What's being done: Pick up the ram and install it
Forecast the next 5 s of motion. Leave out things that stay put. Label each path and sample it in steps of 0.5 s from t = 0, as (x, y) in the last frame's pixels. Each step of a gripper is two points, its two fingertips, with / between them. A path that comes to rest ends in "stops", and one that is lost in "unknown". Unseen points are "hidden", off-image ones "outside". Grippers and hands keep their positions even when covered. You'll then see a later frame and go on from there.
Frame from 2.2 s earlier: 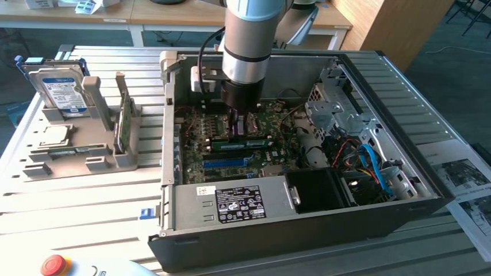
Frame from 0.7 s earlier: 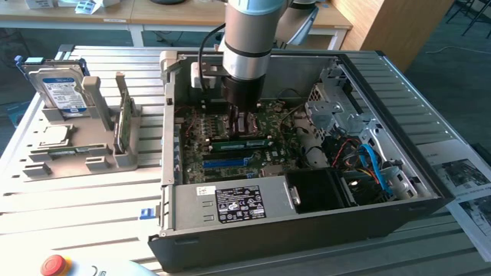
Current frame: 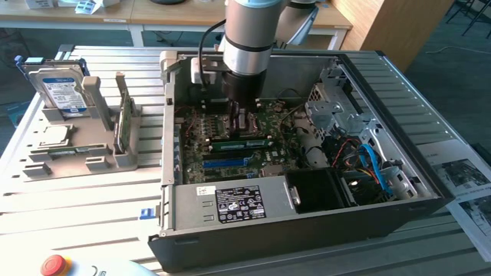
gripper: (233, 137)/(233, 137) (233, 135)/(233, 135) (233, 133)/(233, 133) (234, 130)/(234, 130) (234, 127)/(234, 128) (235, 125)/(235, 125) (235, 122)/(235, 122) (236, 119)/(236, 119) (236, 116)/(236, 116) (237, 113)/(237, 113) (237, 110)/(237, 110)

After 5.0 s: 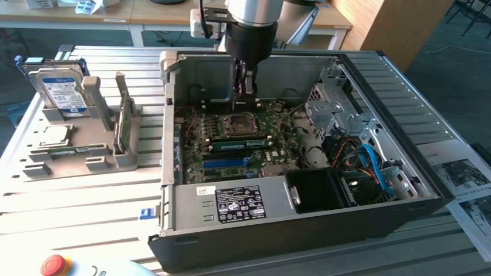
gripper: (237, 110)/(237, 110) (237, 108)/(237, 108) (237, 107)/(238, 107) (238, 107)/(238, 107) (240, 107)/(240, 107) (244, 107)/(244, 107) (247, 107)/(247, 107) stops

